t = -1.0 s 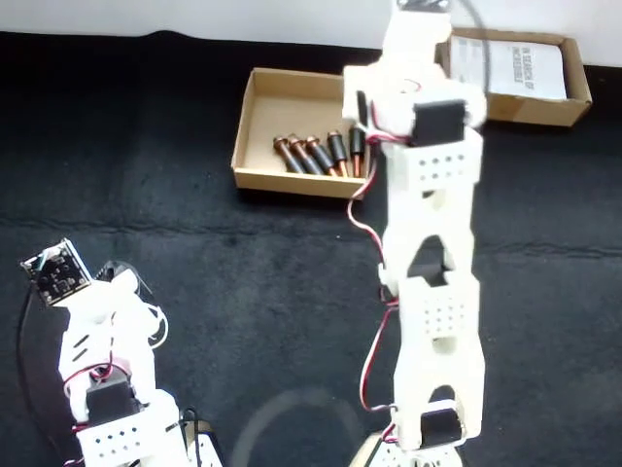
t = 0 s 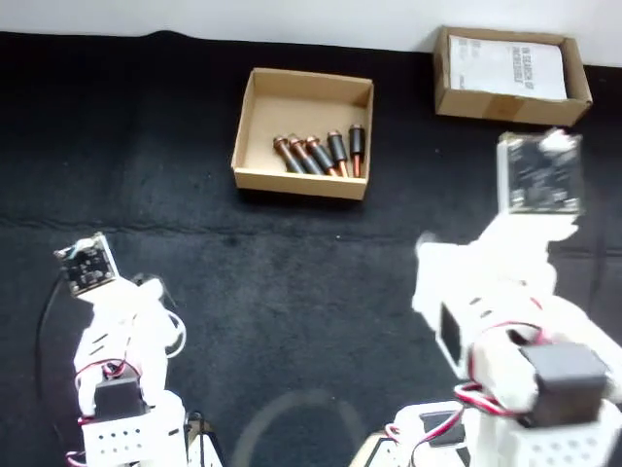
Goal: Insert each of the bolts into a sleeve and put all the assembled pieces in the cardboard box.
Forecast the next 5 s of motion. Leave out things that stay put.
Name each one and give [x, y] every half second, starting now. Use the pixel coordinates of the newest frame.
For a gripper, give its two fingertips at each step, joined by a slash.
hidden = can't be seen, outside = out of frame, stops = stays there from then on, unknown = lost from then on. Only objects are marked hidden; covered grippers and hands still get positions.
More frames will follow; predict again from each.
left gripper: [144, 277]/[135, 281] [191, 328]/[181, 326] [193, 342]/[184, 340] [186, 349]/[176, 348] [186, 350]/[176, 349] [182, 349]/[173, 350] [183, 349]/[173, 350] [191, 350]/[181, 351] [195, 352]/[185, 353] [188, 349]/[178, 351] [180, 346]/[170, 349]
right gripper: [427, 236]/[475, 251] [405, 303]/[421, 303] [406, 345]/[416, 345] [413, 351]/[423, 351] [417, 352]/[427, 352] [422, 354]/[432, 354] [424, 355]/[434, 355] stops

